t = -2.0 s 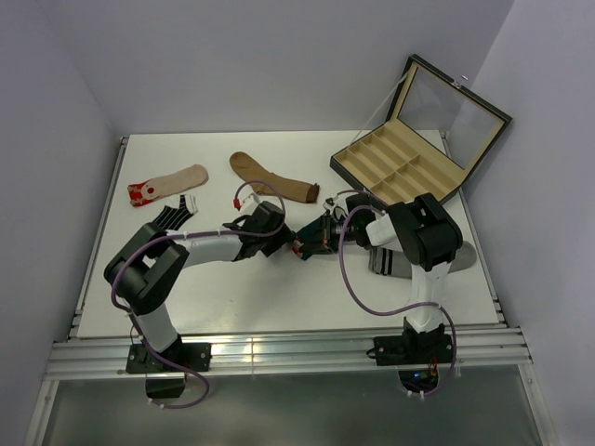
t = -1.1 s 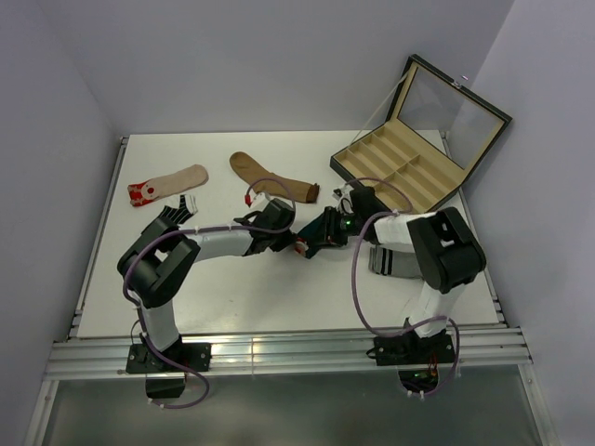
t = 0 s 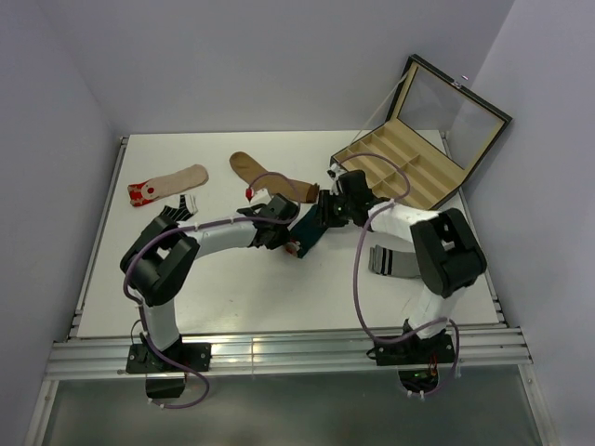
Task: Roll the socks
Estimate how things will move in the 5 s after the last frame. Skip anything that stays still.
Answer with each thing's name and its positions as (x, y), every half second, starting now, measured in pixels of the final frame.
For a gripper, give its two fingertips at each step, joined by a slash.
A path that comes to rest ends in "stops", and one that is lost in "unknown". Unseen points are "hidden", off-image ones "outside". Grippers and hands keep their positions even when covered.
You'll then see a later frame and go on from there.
robot's left gripper: (282, 241)/(284, 240) (281, 241)/(283, 240) (281, 242)/(283, 241) (272, 247)/(287, 238) (267, 248)/(285, 236) (277, 240)/(287, 233) (287, 234)/(291, 231) (285, 234)/(289, 232) (284, 235)/(288, 233) (277, 237)/(289, 230) (264, 243)/(282, 230)
robot's right gripper: (310, 223)/(319, 223) (293, 248)/(302, 243) (292, 249)/(296, 247) (301, 246)/(301, 246) (302, 245)/(302, 245) (302, 245)/(302, 245) (304, 240)/(306, 241) (300, 235)/(309, 231) (293, 245)/(302, 239) (296, 242)/(297, 242) (300, 243)/(300, 243)

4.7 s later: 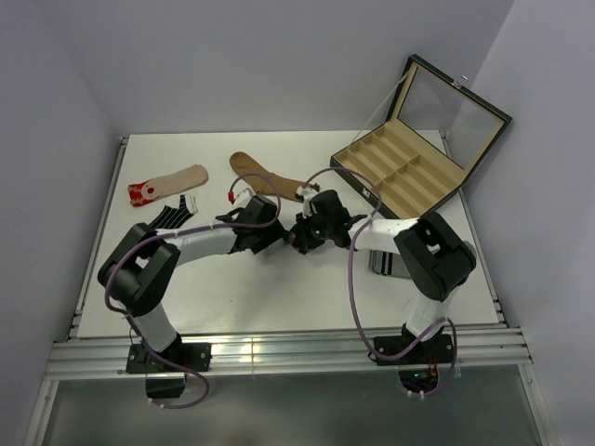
robot's left gripper: (267, 243)/(283, 233) (270, 245)/(287, 232) (283, 241)/(295, 232) (291, 238)/(293, 237) (286, 239)/(288, 238) (285, 240)/(287, 238) (278, 243)/(284, 239) (265, 248)/(282, 234) (268, 245)/(285, 231) (273, 245)/(286, 233) (284, 239)/(288, 235)

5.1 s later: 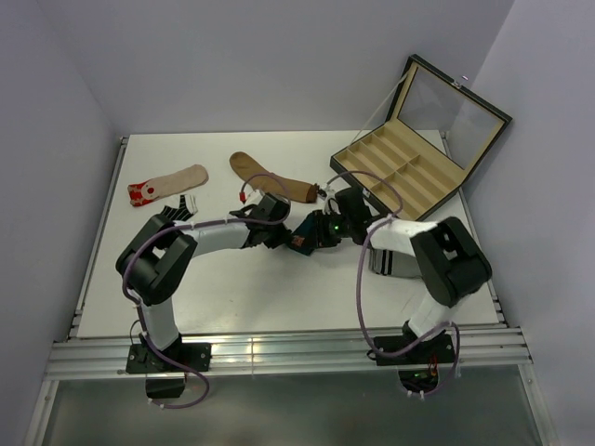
dark green sock with red pattern: (305, 233) (302, 238) (299, 241) (298, 240) (297, 241) (298, 243) (298, 243) (300, 242) (302, 241) (302, 238) (307, 238)
robot's left gripper: (284, 239)/(288, 236) (281, 240)/(285, 238) (281, 240)/(285, 237) (270, 241)/(288, 231) (261, 249)/(280, 236) (270, 248)/(285, 236) (275, 249)/(287, 240) (285, 242)/(286, 242) (285, 242)/(286, 242) (288, 242)/(289, 242) (292, 241)/(293, 240)
robot's right gripper: (303, 245)/(307, 244) (293, 244)/(305, 236) (292, 253)/(301, 245) (293, 248)/(293, 248) (292, 250)/(292, 250) (295, 253)/(295, 253) (296, 253)/(296, 253) (299, 245)/(302, 246) (304, 233)/(308, 234) (300, 225)/(304, 226) (305, 226)/(312, 227)

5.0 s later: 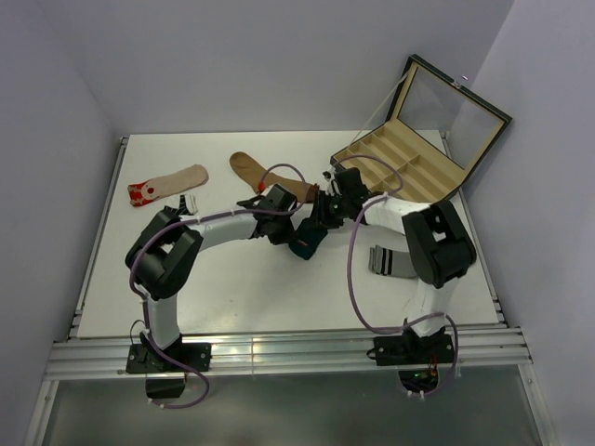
robot's left gripper: (292, 241)/(293, 240) (292, 241)/(293, 240) (290, 241)/(295, 239) (273, 248)/(294, 238) (269, 254)/(288, 240) (278, 247)/(289, 238) (282, 242)/(292, 235) (281, 242)/(292, 235) (274, 243)/(292, 232) (266, 251)/(283, 240) (270, 245)/(283, 236)
robot's right gripper: (306, 226)/(313, 227) (302, 241)/(311, 240) (304, 243)/(305, 243) (305, 243)/(305, 243) (303, 243)/(303, 243) (303, 242)/(304, 242) (306, 237)/(315, 236) (295, 247)/(305, 242) (298, 240)/(298, 240) stops

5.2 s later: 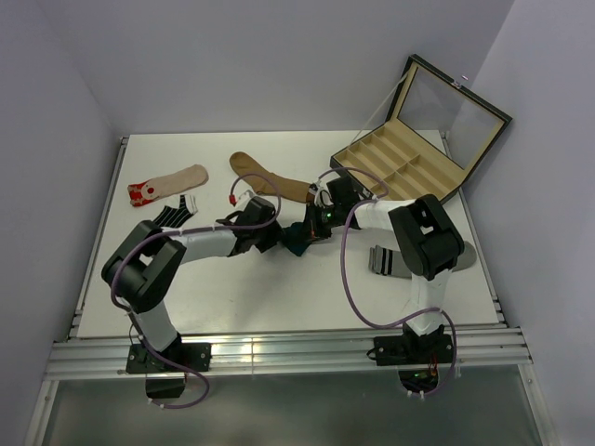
robot's left gripper: (275, 242)/(286, 234) (283, 238)/(293, 230) (283, 238)/(293, 231) (283, 238)/(293, 231) (271, 243)/(288, 231) (265, 250)/(282, 237) (273, 244)/(288, 233) (283, 240)/(293, 232) (285, 239)/(295, 231) (282, 237)/(294, 228) (266, 247)/(284, 233)
robot's right gripper: (295, 243)/(296, 243) (300, 240)/(310, 237) (297, 244)/(308, 237) (296, 246)/(308, 238) (295, 245)/(300, 241) (297, 243)/(300, 244) (297, 246)/(299, 248) (301, 241)/(309, 241) (296, 243)/(308, 237) (300, 238)/(301, 238) (296, 243)/(296, 243)

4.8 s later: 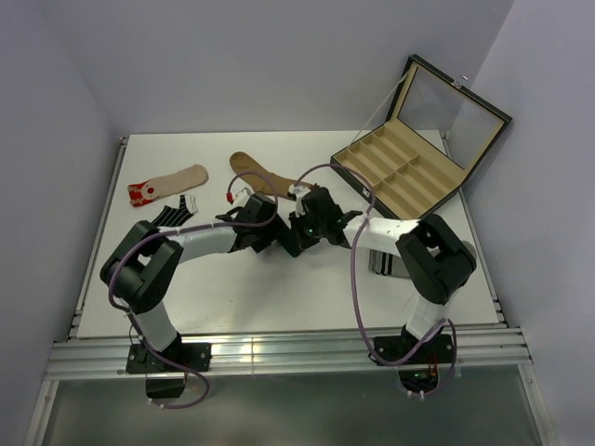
robot's left gripper: (270, 242)/(286, 229) (265, 250)/(281, 237) (276, 244)/(286, 236) (283, 239)/(291, 232) (285, 239)/(293, 232) (285, 239)/(293, 232) (285, 239)/(293, 232) (281, 240)/(296, 229) (272, 240)/(287, 226) (280, 238)/(286, 232) (282, 237)/(289, 232)
robot's right gripper: (292, 243)/(292, 243) (292, 248)/(292, 248) (293, 247)/(293, 247) (294, 242)/(306, 238) (292, 249)/(311, 237) (288, 253)/(304, 240) (292, 248)/(300, 242) (291, 245)/(297, 240) (284, 247)/(290, 243) (286, 248)/(296, 242) (290, 252)/(305, 240)

